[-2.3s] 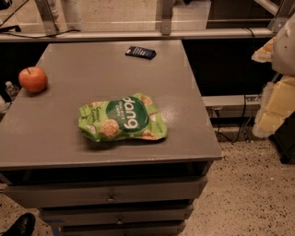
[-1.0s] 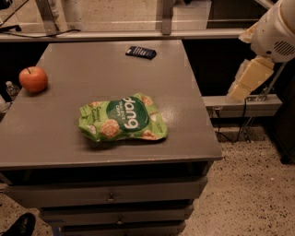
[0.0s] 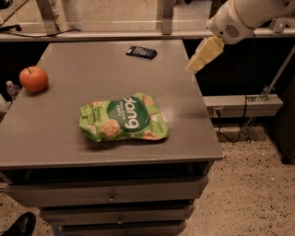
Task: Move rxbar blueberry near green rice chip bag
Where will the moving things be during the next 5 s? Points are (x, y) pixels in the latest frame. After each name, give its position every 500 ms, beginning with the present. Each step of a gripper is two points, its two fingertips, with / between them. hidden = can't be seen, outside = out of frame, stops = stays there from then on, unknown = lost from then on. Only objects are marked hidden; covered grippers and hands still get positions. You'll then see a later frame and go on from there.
robot gripper with yellow fingers: (189, 71)/(208, 25) (176, 72)/(196, 32) (164, 68)/(186, 34) (151, 63)/(175, 32) (139, 59)/(163, 32) (133, 60)/(156, 35) (134, 63)/(156, 39) (134, 63)/(155, 42) (135, 61)/(154, 44) (136, 60)/(148, 48) (137, 59)/(144, 50)

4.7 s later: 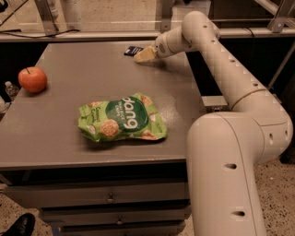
dark blue rxbar blueberry bar: (139, 53) (136, 54) (135, 54) (135, 54) (136, 53) (147, 37) (149, 40) (148, 41) (148, 46) (149, 51) (150, 60)
robot gripper with yellow fingers: (136, 59)/(146, 49) (137, 58)/(143, 51) (138, 58)/(142, 52) (138, 58)/(142, 52) (139, 56)/(143, 50) (151, 42)/(155, 35) (153, 47)/(157, 38) (152, 48)/(156, 40) (153, 52)/(157, 44) (154, 57)/(157, 48) (156, 65)/(159, 57)

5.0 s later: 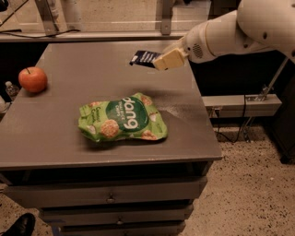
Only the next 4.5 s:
dark blue rxbar blueberry bar: (150, 60) (155, 73) (167, 84) (177, 91) (183, 99) (185, 103) (188, 106) stops
robot gripper with yellow fingers: (156, 65)/(159, 57) (161, 79)/(165, 71) (173, 90)/(177, 82) (182, 97)/(186, 88) (188, 105)/(192, 96) (189, 106)/(194, 97) (189, 107)/(196, 97) (182, 111)/(205, 92) (179, 108)/(204, 88) (198, 84)/(219, 67)

